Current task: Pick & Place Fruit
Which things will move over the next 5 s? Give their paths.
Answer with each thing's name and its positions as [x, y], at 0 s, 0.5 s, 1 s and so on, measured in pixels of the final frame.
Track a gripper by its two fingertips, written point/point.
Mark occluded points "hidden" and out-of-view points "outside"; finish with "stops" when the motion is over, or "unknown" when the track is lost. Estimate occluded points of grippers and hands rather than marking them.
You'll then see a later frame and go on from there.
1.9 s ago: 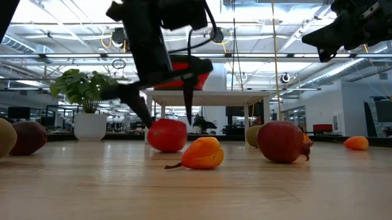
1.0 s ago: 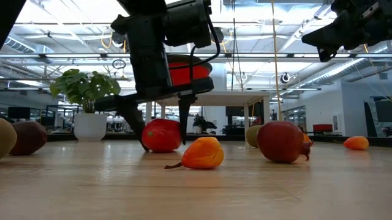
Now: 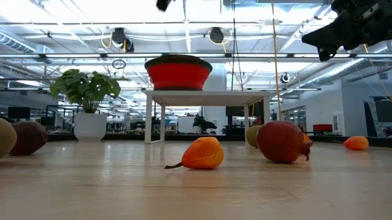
red mango: hidden hidden [178, 2] [178, 9] [183, 8] [198, 3] hidden hidden hidden hidden [198, 7]
robot's left gripper: outside outside [177, 6]/outside [176, 13]/[188, 4] [178, 18]/[190, 13] [190, 19]/[201, 12] outside outside outside outside [207, 3]/outside

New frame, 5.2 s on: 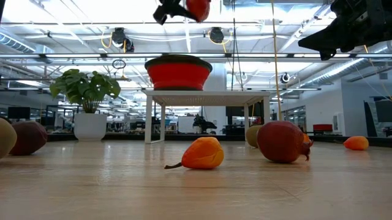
red mango: [198, 7] [192, 16] [189, 20] [179, 32] [174, 44] [178, 54] hidden hidden hidden hidden hidden
robot's left gripper: [198, 19]/[208, 2] [191, 27]/[203, 12] [185, 30]/[195, 22] [165, 46]/[177, 40] [171, 55]/[183, 48] [175, 70]/[188, 64] [172, 79]/[185, 74] [172, 80]/[185, 76] [172, 80]/[186, 76] [171, 81]/[188, 74] [172, 59]/[186, 49]

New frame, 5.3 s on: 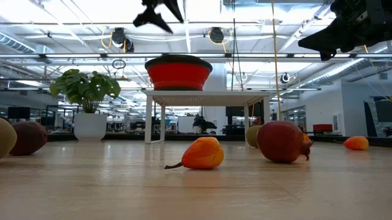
robot's left gripper: [172, 31]/[182, 21] [164, 5]/[166, 2] outside outside [28, 24]/[29, 24] outside outside outside outside outside/[13, 41] outside/[14, 55]

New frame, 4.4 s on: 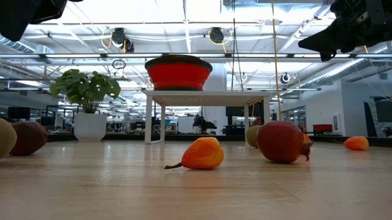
brown kiwi: [1, 139] [1, 139] [1, 139] [1, 139] [1, 139] [1, 138] [5, 132] [24, 115] hidden hidden hidden
robot's left gripper: outside/[14, 40] outside/[15, 51] outside/[37, 56] outside/[13, 72] outside outside outside [42, 117]/[69, 109] [182, 20]/outside outside outside

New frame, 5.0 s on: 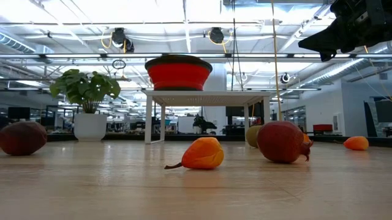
robot's left gripper: outside outside outside outside outside outside [192, 26]/[202, 16] [181, 46]/[191, 41] [181, 50]/[189, 45] [180, 56]/[188, 52] [179, 70]/[187, 66]

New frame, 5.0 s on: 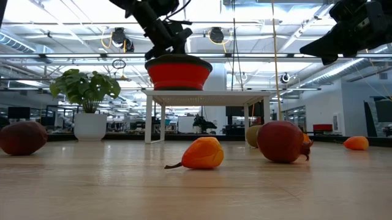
robot's left gripper: [179, 70]/[187, 66] [177, 73]/[186, 70] [175, 75]/[185, 72] [173, 63]/[182, 58] [173, 29]/[181, 18] [174, 3]/outside outside outside outside [127, 9]/[127, 9] [108, 25]/[108, 24]
robot's right gripper: [300, 53]/[300, 53] [300, 53]/[300, 53] [300, 53]/[300, 53] [300, 53]/[300, 53] [300, 53]/[300, 53] [300, 53]/[300, 53] [300, 52]/[300, 52] [300, 51]/[300, 51] [295, 49]/[295, 49] [272, 42]/[271, 43] [258, 46]/[254, 51]

